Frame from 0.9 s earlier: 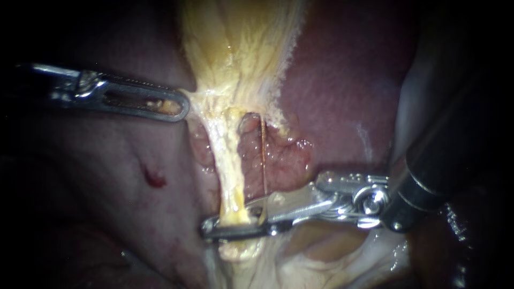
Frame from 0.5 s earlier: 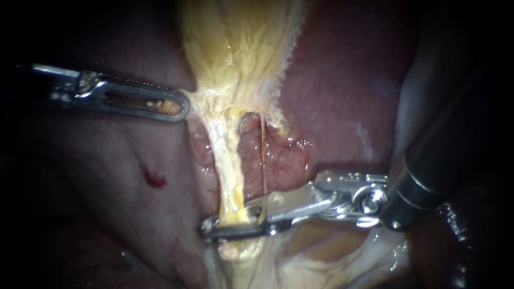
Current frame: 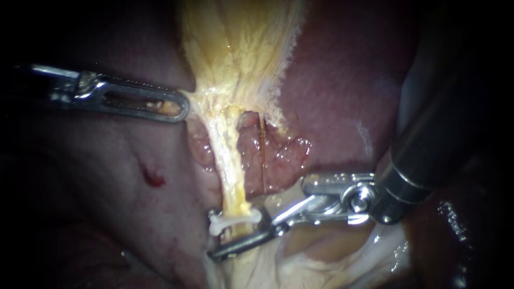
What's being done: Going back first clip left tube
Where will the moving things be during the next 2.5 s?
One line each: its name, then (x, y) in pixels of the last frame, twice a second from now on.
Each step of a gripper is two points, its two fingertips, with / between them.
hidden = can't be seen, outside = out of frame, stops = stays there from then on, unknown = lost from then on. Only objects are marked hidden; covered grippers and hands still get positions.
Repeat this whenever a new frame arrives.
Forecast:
white surgical clip: (235, 221) (230, 208) (230, 207) (231, 207) (235, 208) (238, 209)
left gripper: (188, 108)/(186, 104) (188, 108)/(186, 104) (187, 108)/(185, 104) (189, 111)/(186, 107) (201, 123)/(198, 118) (223, 132)/(221, 127)
right gripper: (210, 215)/(210, 255) (214, 185)/(218, 228) (258, 163)/(264, 210) (289, 146)/(293, 195) (296, 144)/(301, 194) (300, 145)/(306, 196)

